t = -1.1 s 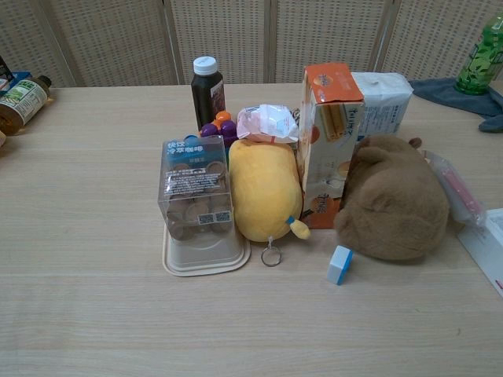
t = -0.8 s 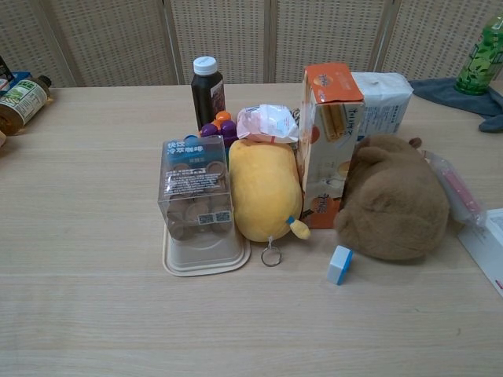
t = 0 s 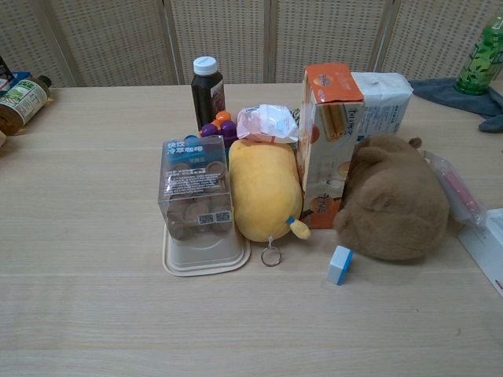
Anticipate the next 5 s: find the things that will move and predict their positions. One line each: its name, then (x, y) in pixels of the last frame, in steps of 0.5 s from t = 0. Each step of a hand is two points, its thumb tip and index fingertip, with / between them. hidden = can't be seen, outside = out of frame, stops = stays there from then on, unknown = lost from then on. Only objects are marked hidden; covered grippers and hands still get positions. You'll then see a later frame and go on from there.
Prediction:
white cardboard box: (494, 245) (494, 245) (494, 245) (494, 240) (494, 240) (495, 238) (498, 236) (499, 236) (499, 236) (499, 236) (500, 229)
right robot hand: outside (490, 179)/(483, 168) (501, 185)/(495, 174) outside outside outside outside outside outside outside outside

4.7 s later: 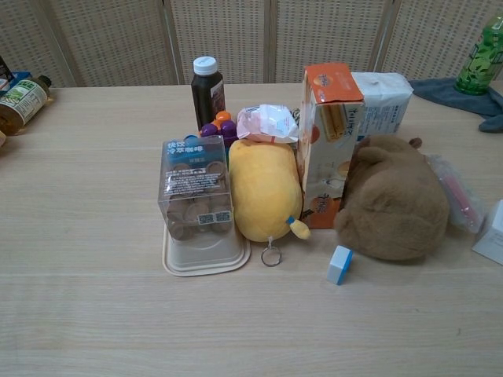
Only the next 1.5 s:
white cardboard box: (499, 236) (501, 224) hidden (487, 27)

